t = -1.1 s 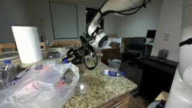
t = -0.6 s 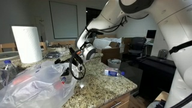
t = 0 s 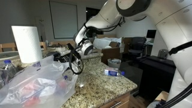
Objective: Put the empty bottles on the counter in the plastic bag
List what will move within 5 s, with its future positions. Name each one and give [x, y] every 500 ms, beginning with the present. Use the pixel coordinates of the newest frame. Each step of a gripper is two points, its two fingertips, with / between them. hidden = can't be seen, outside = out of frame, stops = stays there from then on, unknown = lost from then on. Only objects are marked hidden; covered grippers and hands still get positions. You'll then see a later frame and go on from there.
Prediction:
gripper: [53, 72]/[47, 64] [70, 58]/[64, 49] [89, 55]/[82, 47] [101, 53]/[94, 46] [107, 56]/[100, 50] [110, 58]/[104, 51] [110, 58]/[106, 51] [115, 60]/[112, 54] [120, 67]/[118, 62] [122, 74]/[121, 70] [123, 75]/[123, 71]

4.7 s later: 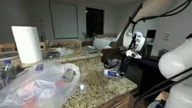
clear bottle with red label: [31, 101] [31, 101] [31, 101] [31, 101] [31, 101] [31, 101] [31, 101] [31, 101] [29, 102] [27, 102] [27, 102]
clear bottle with blue label: [113, 72] [113, 72] [113, 72] [111, 71] [106, 69] [94, 67] [78, 71] [68, 74] hidden hidden hidden
translucent white plastic bag: [40, 86] [40, 86] [40, 86] [40, 86] [40, 86] [40, 86] [39, 86] [38, 85] [35, 83] stops
gripper: [121, 76]/[121, 72] [124, 75]/[125, 71] [121, 75]/[122, 73] [119, 74]/[119, 72] [115, 71]/[115, 69] [103, 63]/[102, 60] [86, 65]/[85, 62] [67, 73]/[67, 69] [41, 75]/[41, 72] [43, 73]/[43, 65] [68, 69]/[67, 62]

